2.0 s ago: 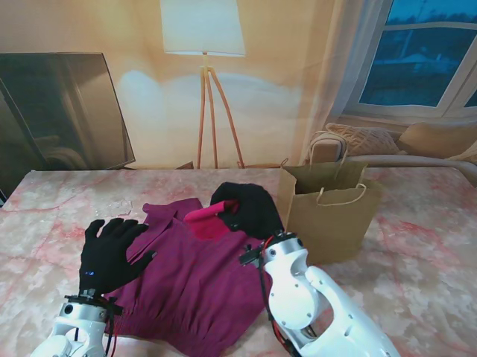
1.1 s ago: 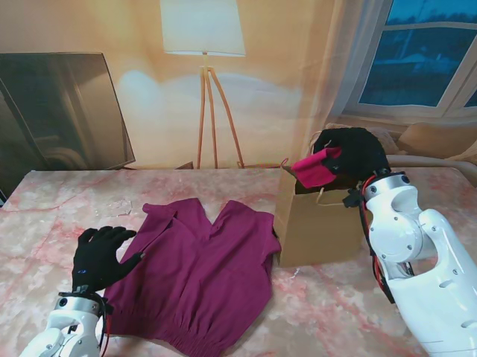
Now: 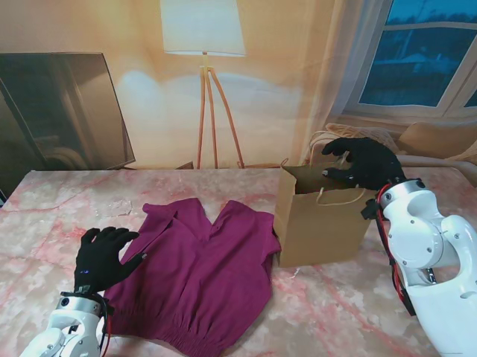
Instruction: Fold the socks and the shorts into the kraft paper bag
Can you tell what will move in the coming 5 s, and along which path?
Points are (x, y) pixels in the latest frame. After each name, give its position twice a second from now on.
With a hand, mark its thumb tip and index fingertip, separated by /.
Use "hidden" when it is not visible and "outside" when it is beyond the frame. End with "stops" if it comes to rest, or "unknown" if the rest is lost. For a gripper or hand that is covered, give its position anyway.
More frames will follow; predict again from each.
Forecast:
purple shorts: (194, 275) (194, 275) (194, 275) (181, 277) (170, 278) (172, 282) (177, 293) (179, 296) (183, 298) (185, 299) (187, 299)
left robot hand: (145, 255)/(138, 234) (152, 268)/(148, 256) (165, 293)/(160, 288) (140, 303)/(133, 297) (118, 310)/(110, 304) (114, 304)/(106, 297) (140, 287)/(132, 278) (169, 293)/(164, 283) (176, 300)/(173, 288) (153, 307)/(149, 295) (138, 319)/(128, 315)
right robot hand: (324, 173)/(323, 152) (311, 178)/(302, 161) (252, 243)/(239, 235) (231, 263)/(223, 254) (214, 282)/(211, 272) (212, 297)/(215, 289) (209, 325)/(215, 317) (198, 294)/(197, 285) (191, 278)/(192, 270) (194, 277)/(198, 269) (199, 277)/(203, 270)

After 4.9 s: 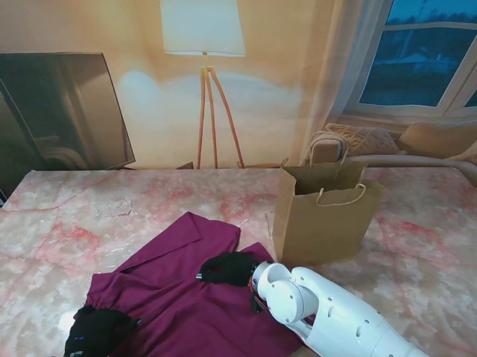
purple shorts: (186, 299) (193, 300) (189, 305) (188, 306) (187, 306) (187, 306) (186, 306) (185, 306) (185, 303) (181, 296) (172, 276)
left robot hand: (140, 321)/(130, 318) (125, 306)/(115, 303) (118, 294)/(105, 286) (106, 284)/(94, 268) (93, 274)/(84, 251) (101, 277)/(89, 255) (103, 277)/(98, 260) (102, 276)/(99, 263) (99, 273)/(97, 263) (92, 262)/(90, 252) (81, 236)/(78, 225)
right robot hand: (198, 277)/(201, 269) (206, 280)/(213, 275) (211, 304)/(220, 297) (214, 287)/(208, 276) (216, 271)/(196, 257) (212, 270)/(200, 254) (212, 271)/(202, 248) (211, 263)/(203, 245) (213, 247)/(207, 232) (212, 232)/(208, 219) (211, 212)/(209, 201)

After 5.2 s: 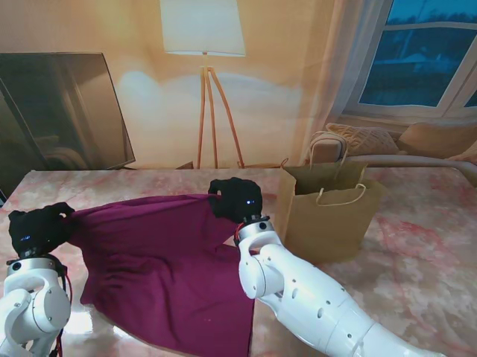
purple shorts: (168, 266) (171, 277) (170, 296) (168, 300) (164, 303) (164, 303) (164, 303) (160, 300) (139, 292) (150, 294) (165, 296)
left robot hand: (76, 224)/(73, 213) (79, 240)/(78, 230) (78, 270)/(78, 259) (79, 300)/(79, 286) (69, 312)/(69, 282) (93, 297)/(74, 268) (99, 292)/(85, 267) (97, 281)/(82, 257) (75, 262)/(62, 239) (111, 266)/(99, 243) (149, 270)/(139, 246)
right robot hand: (212, 204)/(210, 193) (225, 227)/(220, 216) (226, 281)/(218, 269) (224, 315)/(217, 305) (225, 337)/(215, 309) (228, 306)/(216, 298) (226, 303)/(215, 299) (222, 302)/(211, 300) (204, 300)/(195, 298) (191, 297)/(183, 294) (189, 296)/(181, 293)

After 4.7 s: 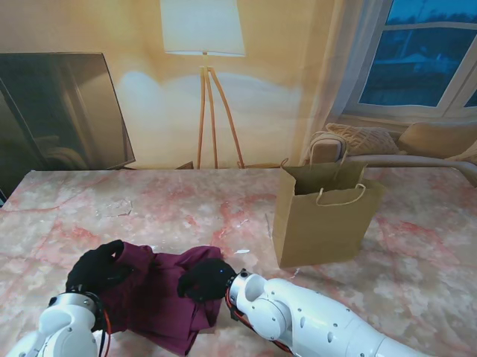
purple shorts: (160, 295) (169, 296) (172, 297) (171, 297) (172, 297) (172, 297) (172, 297) (172, 298) (172, 299) (174, 292) (177, 277)
left robot hand: (133, 269)/(121, 245) (161, 271)/(153, 247) (175, 273)/(168, 249) (186, 272)/(178, 252) (205, 266)/(194, 256) (182, 251)/(175, 244) (158, 248)/(163, 228) (167, 265)/(171, 237) (172, 271)/(174, 248) (170, 266)/(169, 249) (165, 256)/(162, 238)
right robot hand: (188, 296)/(180, 294) (190, 296)/(182, 292) (199, 295)/(192, 286) (212, 291)/(206, 277) (221, 282)/(217, 269) (217, 272)/(216, 260) (197, 262)/(198, 247) (191, 267)/(191, 241) (194, 278)/(193, 245) (196, 271)/(193, 244) (198, 254)/(190, 235)

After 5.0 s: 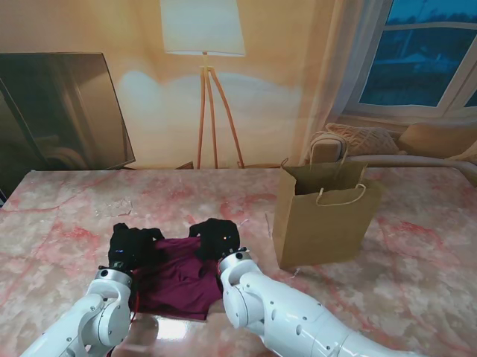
purple shorts: (177, 277) (178, 287) (178, 296) (179, 303) (179, 307) (181, 309) (185, 306) (186, 306) (187, 306) (189, 303) (192, 300)
left robot hand: (165, 256)/(162, 238) (163, 265)/(159, 246) (160, 275)/(156, 255) (158, 274)/(153, 257) (160, 286)/(162, 280) (165, 297)/(168, 292) (176, 293)/(172, 276) (178, 290)/(175, 271) (179, 289)/(175, 270) (179, 287)/(175, 269) (172, 288)/(171, 269)
right robot hand: (198, 254)/(190, 235) (200, 268)/(189, 251) (203, 281)/(188, 268) (206, 292)/(187, 280) (204, 296)/(186, 288) (203, 299)/(188, 277) (199, 283)/(191, 269) (191, 302)/(182, 274) (190, 314)/(184, 269) (189, 309)/(181, 273) (194, 302)/(183, 274)

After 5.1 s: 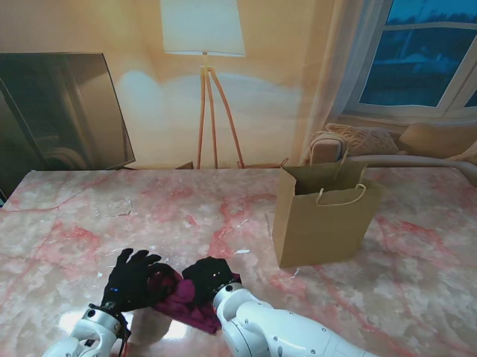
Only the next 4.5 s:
purple shorts: (193, 299) (198, 300) (209, 254) (250, 193) (280, 154) (304, 140) (320, 147) (323, 159) (325, 167) (326, 176)
left robot hand: (170, 289)/(171, 269) (142, 274)/(135, 251) (144, 271)/(136, 249) (147, 266)/(139, 244) (147, 263)/(140, 242) (149, 264)/(142, 242) (151, 265)/(144, 244) stops
right robot hand: (195, 301)/(184, 274) (207, 303)/(197, 274) (223, 258)/(210, 228) (268, 203)/(256, 168) (300, 164)/(291, 130) (323, 148)/(315, 115) (332, 150)/(326, 120) (333, 159)/(324, 131) (333, 170)/(321, 143) (332, 182)/(318, 158)

